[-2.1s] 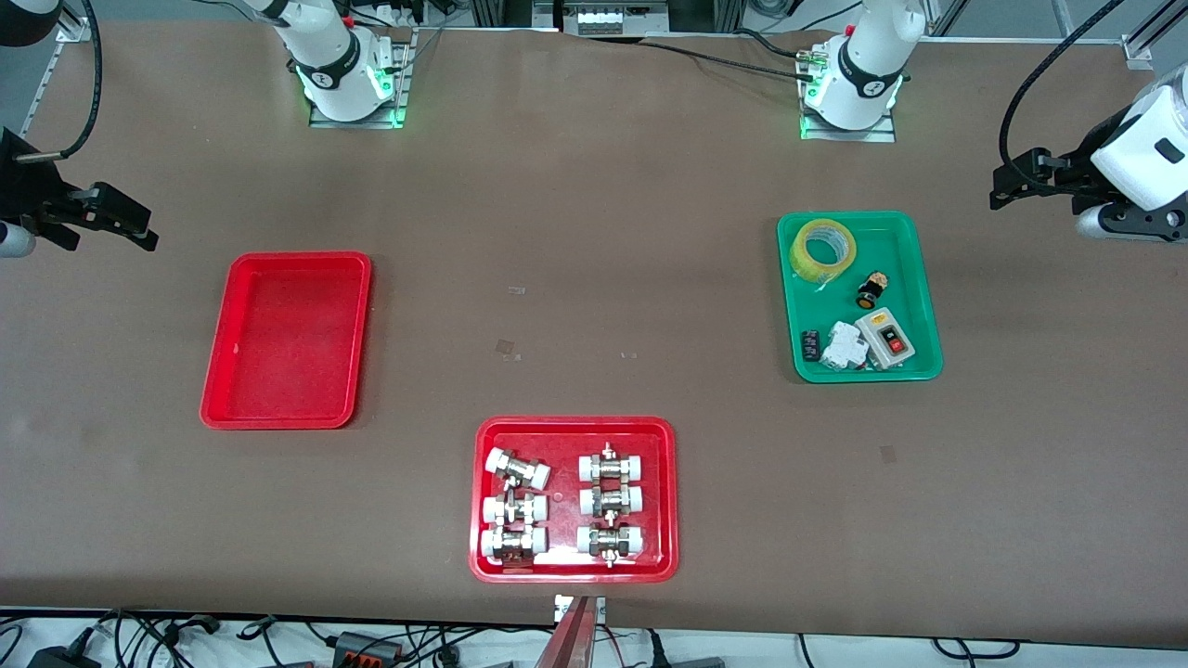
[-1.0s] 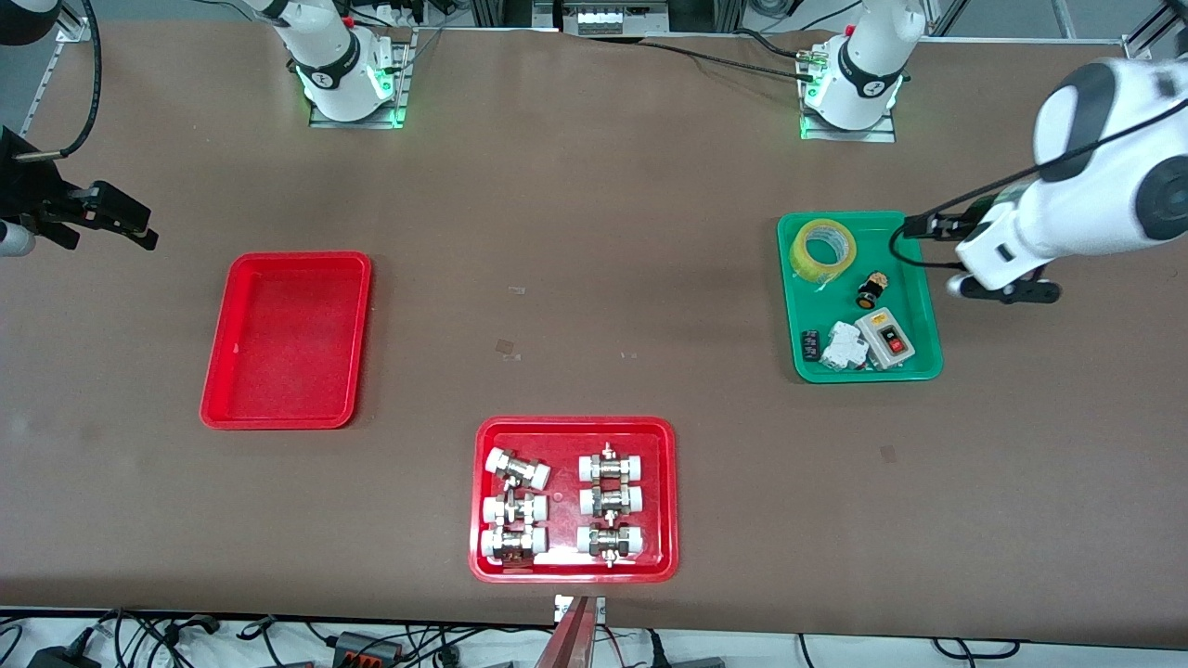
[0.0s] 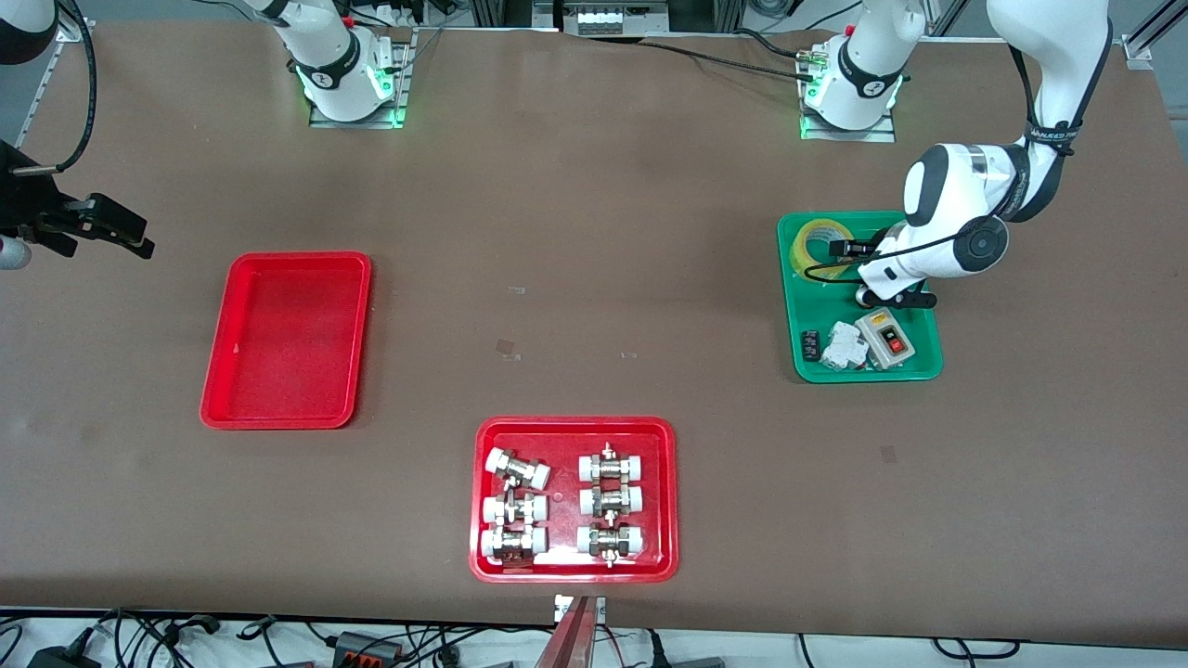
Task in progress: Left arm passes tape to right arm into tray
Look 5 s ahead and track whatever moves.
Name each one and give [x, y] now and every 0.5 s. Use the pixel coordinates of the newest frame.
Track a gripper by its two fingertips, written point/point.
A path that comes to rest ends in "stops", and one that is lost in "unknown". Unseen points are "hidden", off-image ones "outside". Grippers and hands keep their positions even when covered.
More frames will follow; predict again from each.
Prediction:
yellow tape roll: [822, 249] [823, 249] [824, 250] [829, 252] [770, 219] [646, 166] [619, 172] [591, 177] [593, 185] stops
robot's left gripper: [835, 252]/[880, 254] [834, 249]/[860, 251] [841, 249]/[852, 250] [851, 252]/[862, 253] [804, 224]/[816, 228] [656, 153]/[669, 156] [615, 173]/[627, 176] [616, 177]/[628, 179] [623, 183]/[635, 185] stops
robot's right gripper: [74, 250]/[146, 252] [73, 250]/[146, 252] [73, 250]/[146, 252] [74, 250]/[146, 252] [93, 253]/[164, 253] [164, 262]/[229, 257] [258, 268]/[310, 258] [376, 248]/[415, 219] [471, 246]/[509, 214] [525, 225]/[569, 195] [552, 212]/[598, 183]

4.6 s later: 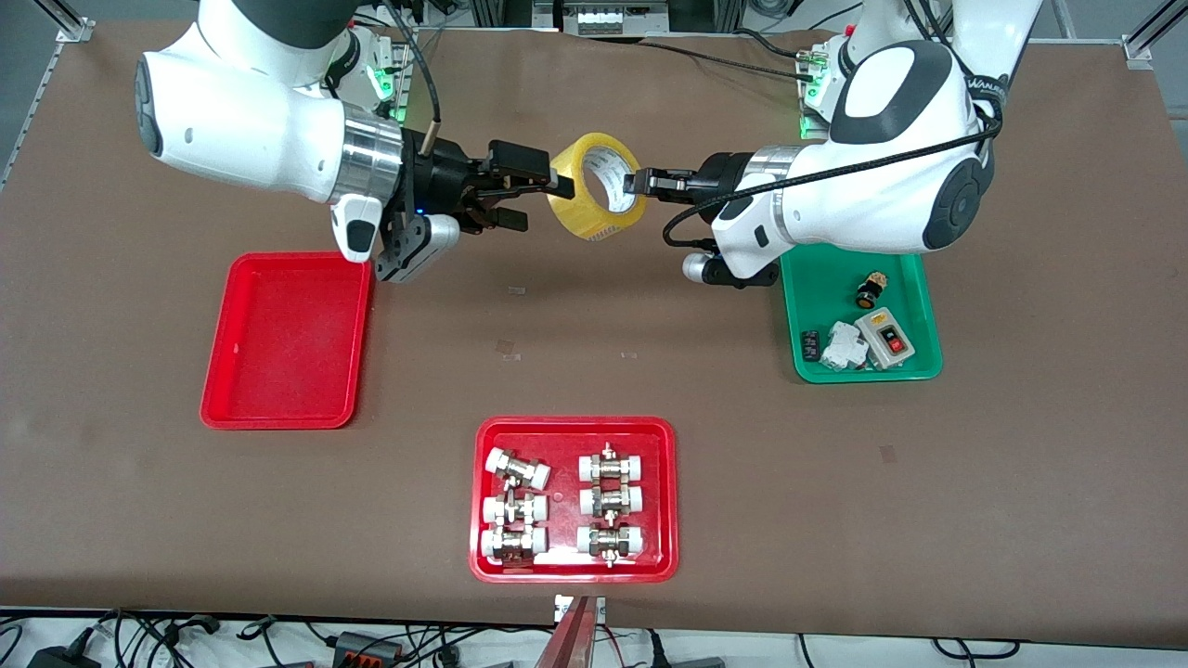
yellow tape roll: [596, 186] [596, 186] [596, 186] [596, 186] [596, 185] [582, 203] [537, 262] [405, 303] [290, 336] stops
robot's left gripper: [624, 184]/[636, 186] [624, 184]/[636, 186] [624, 184]/[636, 186] [624, 185]/[636, 186] [624, 184]/[636, 186] [640, 183]/[673, 188] [766, 196]/[825, 207] [886, 206]/[955, 219] [920, 228]/[990, 241] [928, 213]/[999, 227] [951, 225]/[1025, 236]
robot's right gripper: [532, 222]/[577, 191] [558, 207]/[606, 178] [553, 200]/[601, 173] [559, 195]/[598, 173] [569, 189]/[596, 174] [567, 189]/[595, 175] [517, 256]/[542, 252] [338, 340]/[350, 345] [269, 336]/[276, 335] [277, 334]/[283, 331] [274, 332]/[285, 326]

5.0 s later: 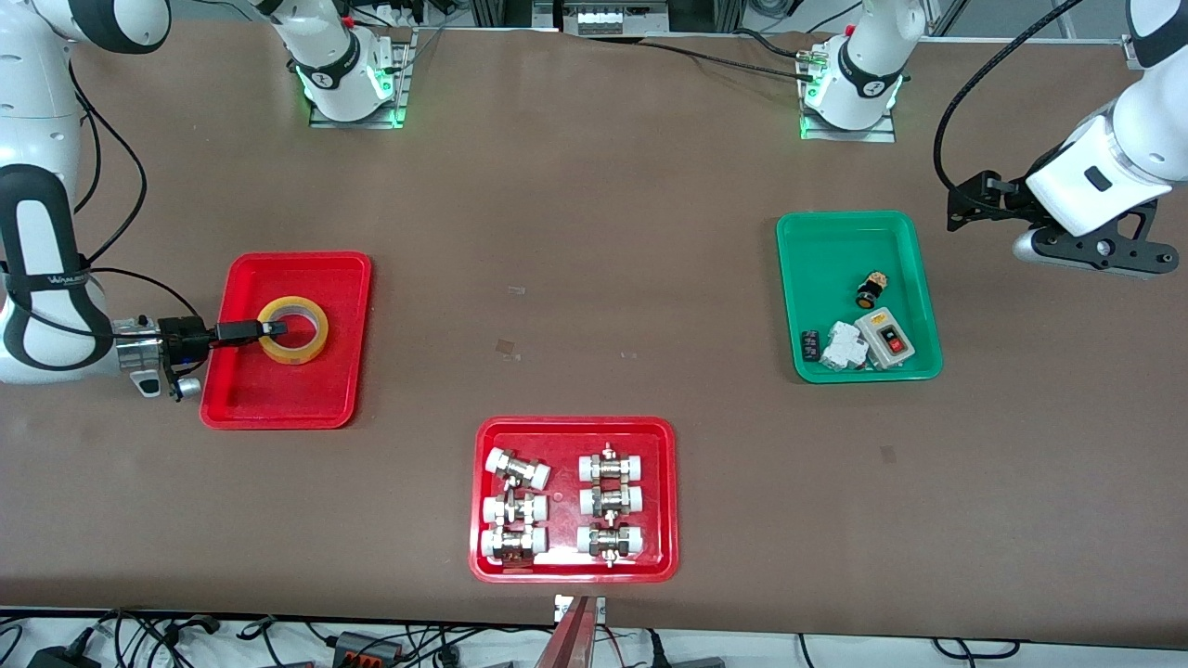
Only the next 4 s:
robot's left gripper: [951, 225]/[1026, 236] [965, 239]/[1040, 243] [950, 236]/[1023, 238] [951, 228]/[1025, 229] [959, 229]/[1033, 229] [967, 231]/[1040, 229] [979, 231]/[1051, 231] stops
robot's right gripper: [273, 332]/[285, 326] [250, 341]/[278, 327] [160, 345]/[213, 329] [119, 317]/[186, 316] [74, 317]/[149, 319] [58, 346]/[135, 349] [61, 297]/[137, 299] [76, 255]/[149, 256] [72, 240]/[147, 241]

